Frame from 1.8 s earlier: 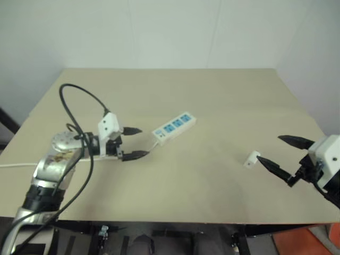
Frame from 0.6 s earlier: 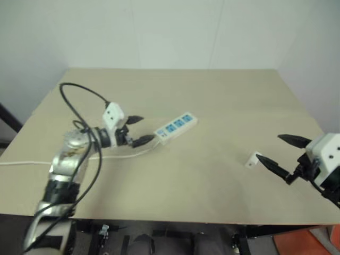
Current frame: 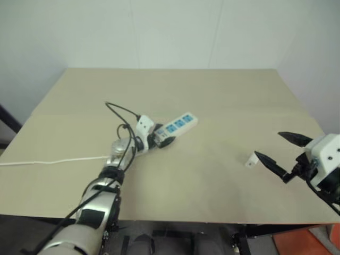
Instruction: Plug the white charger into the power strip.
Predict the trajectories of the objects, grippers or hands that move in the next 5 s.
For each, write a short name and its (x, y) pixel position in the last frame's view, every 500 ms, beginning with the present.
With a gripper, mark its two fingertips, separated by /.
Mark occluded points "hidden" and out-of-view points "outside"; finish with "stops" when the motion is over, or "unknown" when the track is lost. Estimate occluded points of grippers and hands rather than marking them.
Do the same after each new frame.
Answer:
white power strip with blue sockets: (176, 128) (176, 129) (184, 138) (191, 146) (193, 160) (191, 170) (191, 169) (192, 168) stops
left gripper: (163, 125)/(176, 137) (162, 127)/(173, 139) (166, 133)/(175, 148) (170, 139)/(177, 157) (173, 151)/(176, 171) (174, 159)/(175, 180) (174, 158)/(176, 179) (176, 158)/(178, 179) (177, 158)/(180, 178) stops
right gripper: (277, 133)/(254, 151) (278, 134)/(253, 152) (278, 135)/(254, 153) (279, 135)/(254, 154) (275, 135)/(251, 155) (271, 135)/(248, 155) (269, 134)/(247, 154) (267, 133)/(246, 154) (266, 134)/(246, 155) (265, 136)/(247, 158) (260, 146)/(263, 171)

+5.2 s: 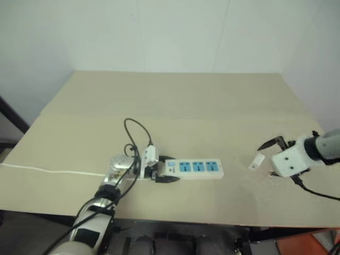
white USB charger: (257, 162) (257, 163) hidden hidden (225, 149) (202, 148) (189, 158) (188, 159) (189, 160) (190, 161) (191, 163)
right gripper: (257, 150)/(270, 174) (244, 155)/(268, 171) (240, 157)/(264, 172) (246, 169)/(257, 175) (219, 144)/(220, 155) (199, 140)/(193, 150) (186, 151)/(180, 159) (185, 151)/(180, 160) (186, 152)/(181, 161) (188, 154)/(183, 163) (188, 155)/(183, 165)

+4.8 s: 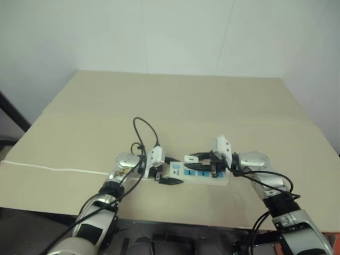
left gripper: (181, 161)/(184, 182) (179, 161)/(183, 182) (178, 162)/(182, 182) (177, 162)/(180, 185) (172, 161)/(170, 183) (153, 150)/(149, 173) (142, 146)/(139, 170) (142, 144)/(140, 169) (143, 143)/(142, 167) stops
right gripper: (189, 155)/(184, 165) (188, 155)/(183, 165) (189, 155)/(184, 172) (190, 156)/(185, 178) (199, 154)/(195, 175) (245, 150)/(238, 173) (270, 151)/(260, 174) (273, 152)/(262, 175) (271, 152)/(260, 176) (267, 154)/(257, 178) (265, 157)/(254, 181)

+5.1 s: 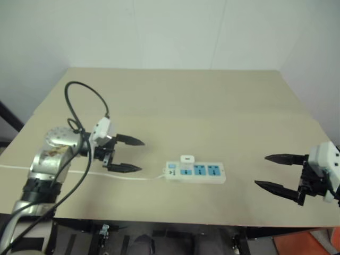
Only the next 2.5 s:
right gripper: (265, 158)/(254, 181) (262, 158)/(251, 182) (261, 156)/(251, 179) (258, 157)/(248, 181) stops

